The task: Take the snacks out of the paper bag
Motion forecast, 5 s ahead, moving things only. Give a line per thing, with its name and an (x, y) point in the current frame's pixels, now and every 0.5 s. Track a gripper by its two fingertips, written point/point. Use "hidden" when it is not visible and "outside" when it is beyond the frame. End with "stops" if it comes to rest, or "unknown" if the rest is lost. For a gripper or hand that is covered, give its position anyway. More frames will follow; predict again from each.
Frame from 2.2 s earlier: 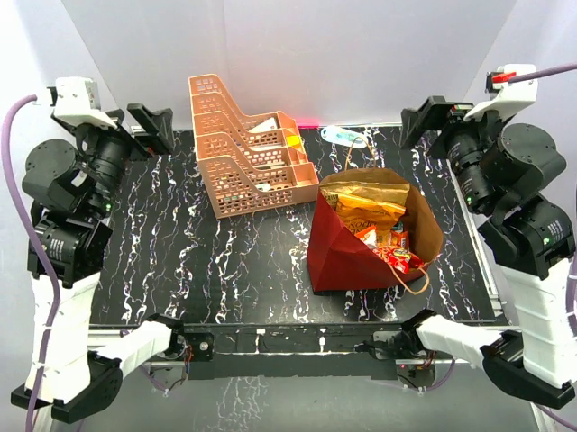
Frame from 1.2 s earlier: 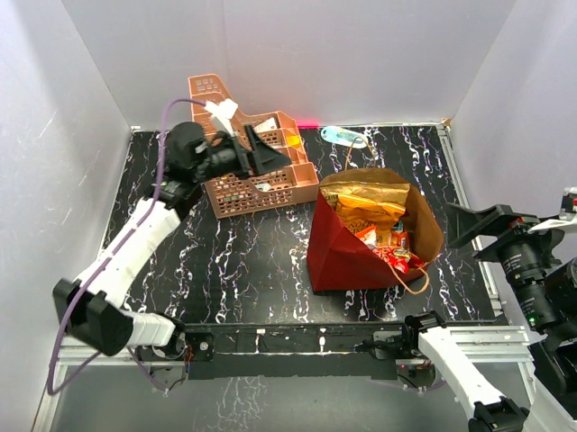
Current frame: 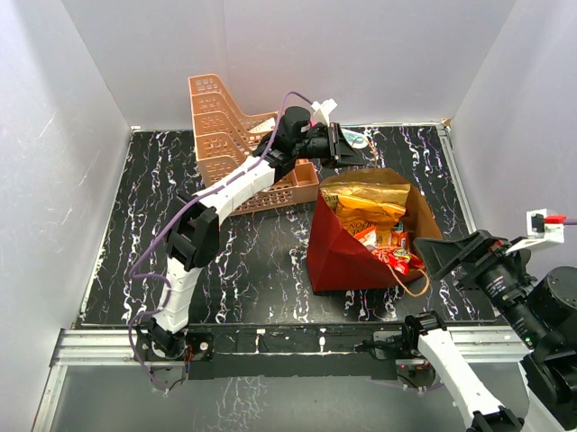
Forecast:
red paper bag: (371, 231) (365, 231) (320, 204) (319, 203) (319, 203) (319, 203) (319, 203) (319, 203) (319, 202) (324, 205) (338, 211)
orange Kettle chip bag: (368, 221) (361, 222) (311, 194) (310, 193) (310, 193) (310, 193) (310, 193) (310, 193) (309, 193) (311, 195) (319, 199)
gold and teal chip bag: (363, 200) (353, 202) (299, 179) (298, 179) (298, 179) (298, 179) (298, 179) (298, 179) (297, 179) (299, 181) (305, 186)
robot's left gripper: (363, 162)/(364, 162) (337, 157)/(337, 157) (294, 149)/(294, 149) (293, 151)/(293, 151) (294, 151)/(294, 151) (295, 151)/(295, 151) (295, 152)/(295, 152) (295, 152)/(295, 152) (296, 152)/(296, 152) (294, 154)/(296, 152) (266, 161)/(287, 150)
robot's right gripper: (417, 235)/(447, 240) (409, 238)/(439, 242) (409, 231)/(437, 245) (383, 221)/(393, 243) (380, 197)/(376, 213) (381, 196)/(378, 203) (383, 193)/(380, 199) (380, 189)/(376, 196) (373, 183)/(371, 188) (386, 167)/(386, 168) (409, 154)/(409, 154)

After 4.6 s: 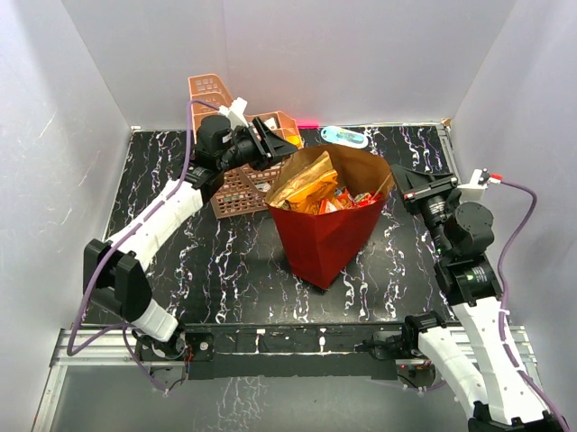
red paper bag: (329, 208) (342, 212) (371, 214) (371, 220) (358, 241) (358, 248) (359, 249) (357, 248) (343, 240) (305, 231) (304, 230)
orange Kettle chip bag: (313, 197) (323, 200) (352, 201) (352, 205) (339, 222) (339, 230) (340, 231) (338, 231) (326, 230) (282, 225) (281, 224)
gold and teal chip bag: (301, 184) (308, 187) (339, 184) (338, 188) (325, 208) (327, 216) (328, 217) (326, 217) (313, 216) (267, 214) (268, 215)
robot's left gripper: (290, 154)/(297, 149) (253, 163)/(277, 155) (234, 176)/(261, 171) (246, 183)/(272, 178) (266, 179)/(289, 169) (273, 174)/(296, 165) (273, 197)/(297, 195) (286, 193)/(301, 194) (294, 178)/(294, 178) (266, 183)/(266, 183) (267, 185)/(267, 185)
robot's right gripper: (395, 166)/(395, 166) (411, 149)/(411, 149) (412, 137)/(413, 137) (380, 153)/(381, 153) (408, 183)/(409, 183) (434, 206)/(435, 206) (437, 209)/(437, 209) (436, 210)/(436, 210) (406, 197)/(407, 198) (374, 190)/(376, 191) (368, 201)/(379, 213)

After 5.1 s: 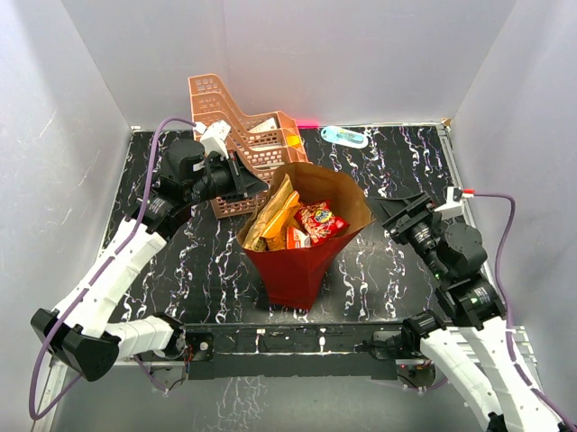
red paper bag: (305, 230) (305, 230) (312, 230) (347, 208) (374, 210) (367, 226) (357, 234) (357, 233) (358, 232) (359, 232) (365, 230)
orange Kettle chip bag: (282, 224) (283, 224) (293, 227) (325, 210) (356, 216) (346, 237) (335, 245) (337, 245) (340, 244) (342, 242) (343, 228)
gold and teal chip bag: (269, 215) (270, 215) (280, 221) (310, 207) (343, 218) (329, 241) (317, 248) (320, 249) (322, 249) (323, 249) (329, 243)
robot's left gripper: (268, 184)/(268, 184) (267, 184)/(267, 184) (271, 181)/(271, 181) (300, 180)/(300, 180) (333, 207)/(333, 207) (310, 239)/(312, 238) (274, 234)/(296, 236) (307, 245)/(324, 245) (324, 242)/(336, 242) (332, 245)/(339, 244) (349, 229)/(349, 229)
robot's right gripper: (366, 198)/(375, 208) (364, 188)/(367, 190) (377, 178)/(377, 178) (404, 131)/(405, 131) (425, 129)/(426, 130) (376, 160)/(376, 160) (379, 161)/(379, 161) (386, 158)/(387, 158) (396, 161)/(397, 161) (398, 162)/(399, 162) (421, 166)/(422, 166)

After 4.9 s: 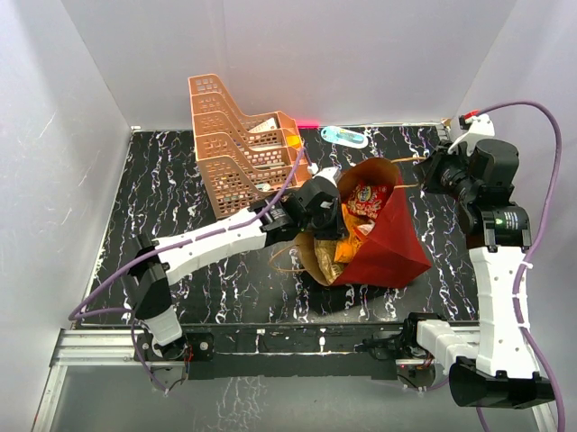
red paper bag: (363, 230) (373, 228) (377, 228) (377, 229) (377, 229) (378, 236) (379, 246) (380, 247) (380, 248) (361, 245) (363, 245)
orange Kettle chip bag: (348, 234) (313, 193) (290, 193) (275, 220) (260, 247) (250, 260) (244, 262) stops
gold and teal chip bag: (328, 245) (337, 231) (341, 225) (340, 225) (340, 225) (340, 229) (339, 236) (339, 237) (339, 238) (330, 248) (332, 250)
robot's left gripper: (347, 233)/(347, 233) (340, 186)/(340, 186) (259, 182)/(259, 182) (279, 223)/(279, 223) (217, 253)/(217, 253) (202, 255)/(211, 254) (239, 221)/(264, 215) (277, 242)/(304, 244) (297, 236)/(297, 236) (297, 229)/(297, 229) (307, 239)/(307, 239)
robot's right gripper: (416, 166)/(417, 166) (438, 171)/(438, 171) (439, 172)/(440, 172) (436, 172)/(437, 172) (433, 171)/(434, 171) (415, 180)/(416, 179) (407, 184)/(408, 184) (408, 182)/(408, 182) (406, 188)/(407, 188) (402, 202)/(407, 203) (400, 209)/(430, 216)

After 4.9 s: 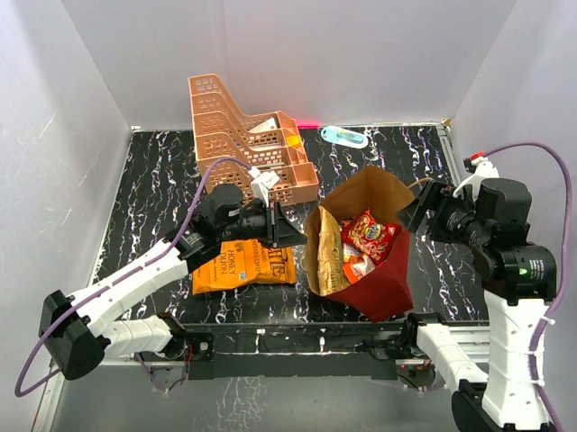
red paper bag: (362, 245) (370, 244) (371, 244) (381, 223) (375, 217) (370, 220) (371, 222) (372, 222) stops
gold and teal chip bag: (330, 250) (342, 250) (343, 251) (355, 240) (346, 239) (340, 242) (341, 244) (342, 243) (348, 236) (361, 220) (365, 198)
robot's left gripper: (307, 239)/(307, 239) (310, 241)/(310, 241) (310, 241)/(310, 241) (319, 246)/(319, 246) (325, 243)/(325, 243) (292, 252)/(311, 250) (321, 259)/(337, 255) (340, 257)/(350, 254) (354, 243)/(354, 243) (367, 212)/(367, 212) (380, 178)/(380, 178)
robot's right gripper: (399, 212)/(426, 218) (425, 196)/(457, 201) (438, 185)/(445, 185) (437, 141)/(438, 141) (422, 132)/(423, 132) (411, 153)/(412, 153) (409, 156)/(410, 156) (412, 157)/(413, 156) (416, 160)/(417, 160) (427, 159)/(428, 159) (428, 162)/(429, 162)

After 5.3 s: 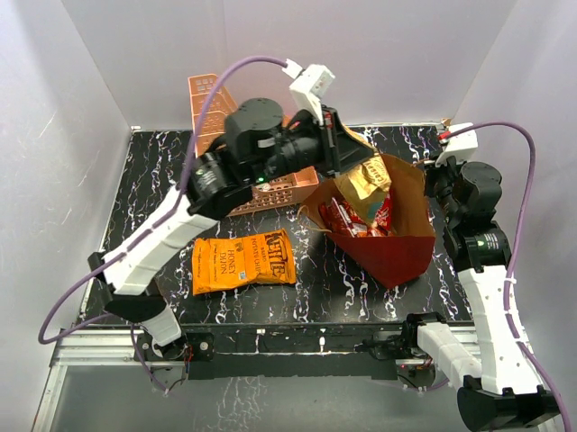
red paper bag: (375, 220) (376, 218) (376, 218) (374, 220) (373, 220) (371, 221) (363, 226) (358, 231) stops
orange Kettle chip bag: (243, 262) (243, 262) (243, 262) (238, 264) (230, 270) stops
gold and teal chip bag: (362, 176) (223, 188) (274, 224) (269, 230) (252, 241) (246, 246) (244, 245) (241, 245) stops
robot's left gripper: (371, 147)/(371, 147) (243, 168)/(243, 168) (291, 228)/(291, 228) (252, 236)/(252, 236) (215, 256)/(215, 256) (197, 274)/(214, 268) (190, 252)/(219, 237) (259, 222)/(281, 218) (301, 235)/(324, 234) (296, 239)/(319, 233) (305, 243)/(328, 236)
robot's right gripper: (430, 162)/(431, 161) (436, 160)/(437, 160) (439, 160)/(440, 160) (438, 161)/(439, 160) (436, 160)/(437, 160) (434, 161)/(435, 161) (423, 164)/(424, 164) (394, 186)/(395, 185) (401, 184)/(402, 184) stops

